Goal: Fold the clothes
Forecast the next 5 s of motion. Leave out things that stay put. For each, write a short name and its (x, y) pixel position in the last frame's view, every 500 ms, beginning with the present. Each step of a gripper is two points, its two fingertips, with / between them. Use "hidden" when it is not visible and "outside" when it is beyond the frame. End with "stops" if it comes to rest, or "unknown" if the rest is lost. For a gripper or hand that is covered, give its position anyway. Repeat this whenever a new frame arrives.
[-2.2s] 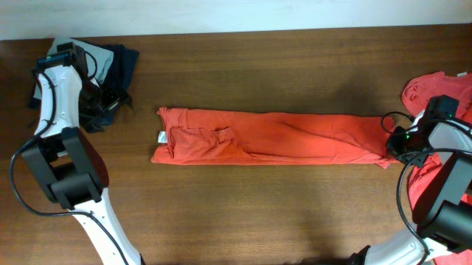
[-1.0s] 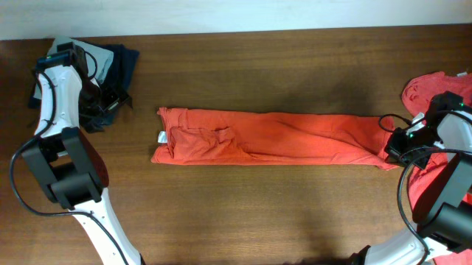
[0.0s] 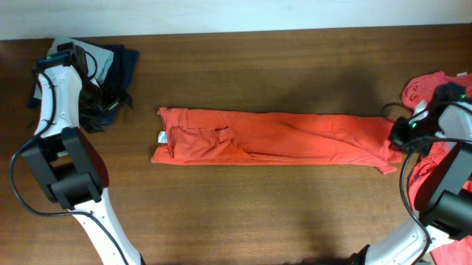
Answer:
orange-red shirt: (273, 138) (273, 138) (273, 138) (273, 138) (273, 138) (281, 137) (279, 135) (257, 135) (242, 138) stops
robot's right gripper: (389, 146)/(390, 147) (380, 143)/(410, 161) (374, 149)/(404, 161) (377, 147)/(388, 150) (379, 146)/(380, 146) (393, 129)/(394, 130) (397, 113)/(397, 113) (311, 91)/(312, 91) (237, 130)/(237, 130) (233, 137)/(238, 133) (243, 107)/(252, 102)

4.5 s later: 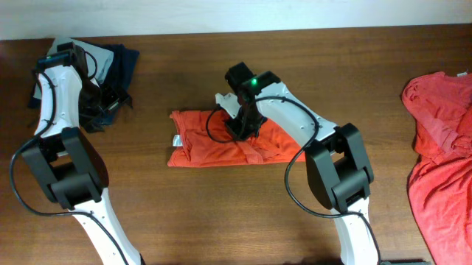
robot's right gripper: (233, 137)/(238, 133) (243, 107)/(252, 102) (249, 139)/(250, 139) (228, 147)/(230, 146) (239, 130)/(240, 130) (256, 146)/(256, 146) (238, 158)/(238, 158) (229, 152)/(230, 152) (239, 141)/(239, 141) (245, 142)/(245, 142) (237, 152)/(237, 151)

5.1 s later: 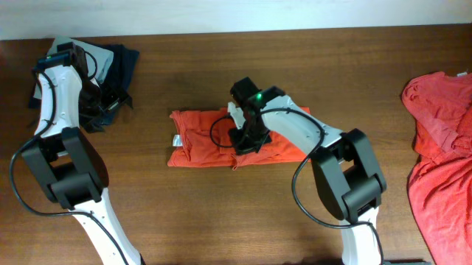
orange-red shirt: (242, 138) (242, 138) (242, 138) (242, 138) (247, 138) (284, 134) (284, 136) (274, 140) (264, 145) (258, 157) (257, 162)
robot's right gripper: (240, 152)/(240, 152) (314, 103)/(328, 104) (309, 134)/(325, 137) (297, 134)/(312, 136) (300, 135)/(303, 136) (342, 132)/(342, 132) (342, 95)/(342, 95) (271, 118)/(272, 117) (260, 142)/(260, 142) (248, 154)/(249, 153) (256, 165)/(258, 163)

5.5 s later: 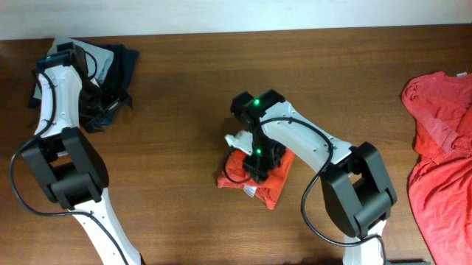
orange-red shirt: (260, 163) (260, 163) (260, 163) (260, 163) (260, 163) (260, 163) (260, 163) (260, 163) (260, 163) (261, 158) (248, 135)
robot's left gripper: (104, 129)/(130, 107) (104, 129)/(130, 107) (104, 129)/(130, 107) (104, 129)/(130, 107) (104, 120)/(129, 97) (103, 110)/(127, 88) (146, 105)/(168, 91) (194, 128)/(219, 122) (219, 157)/(248, 158) (229, 165)/(240, 166) (222, 133)/(230, 134)
robot's right gripper: (258, 187)/(271, 170) (253, 184)/(270, 159) (240, 156)/(240, 156) (239, 180)/(240, 179) (243, 149)/(244, 148) (347, 93)/(376, 97) (418, 101)/(448, 118) (426, 103)/(455, 121) stops

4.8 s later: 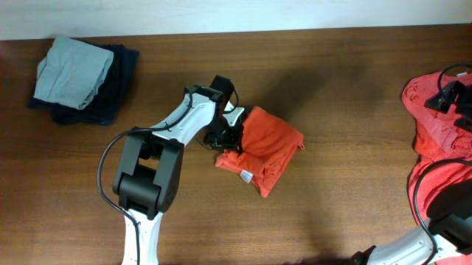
orange-red shirt: (262, 150) (228, 113) stops
robot's left gripper: (232, 150)/(239, 150) (181, 99)/(204, 100) (184, 84)/(202, 84) (216, 96)/(216, 96) (235, 103)/(235, 103) (236, 111)/(236, 111) (237, 127)/(237, 127) (240, 134)/(240, 134) (241, 139)/(241, 139) (247, 109)/(247, 109) (247, 97)/(247, 97)

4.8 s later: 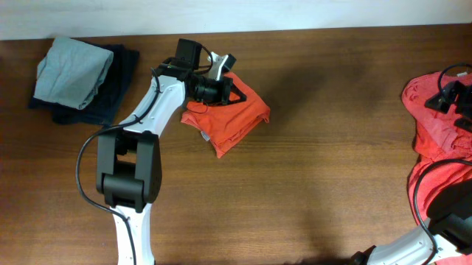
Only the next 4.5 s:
robot's left gripper: (245, 98)/(245, 98) (252, 105)/(252, 105) (252, 119)/(252, 119) (261, 82)/(261, 82) (262, 86)/(262, 86) (262, 103)/(262, 103) (269, 82)/(269, 82) (268, 119)/(268, 119) (267, 129)/(267, 129) (263, 73)/(263, 73)

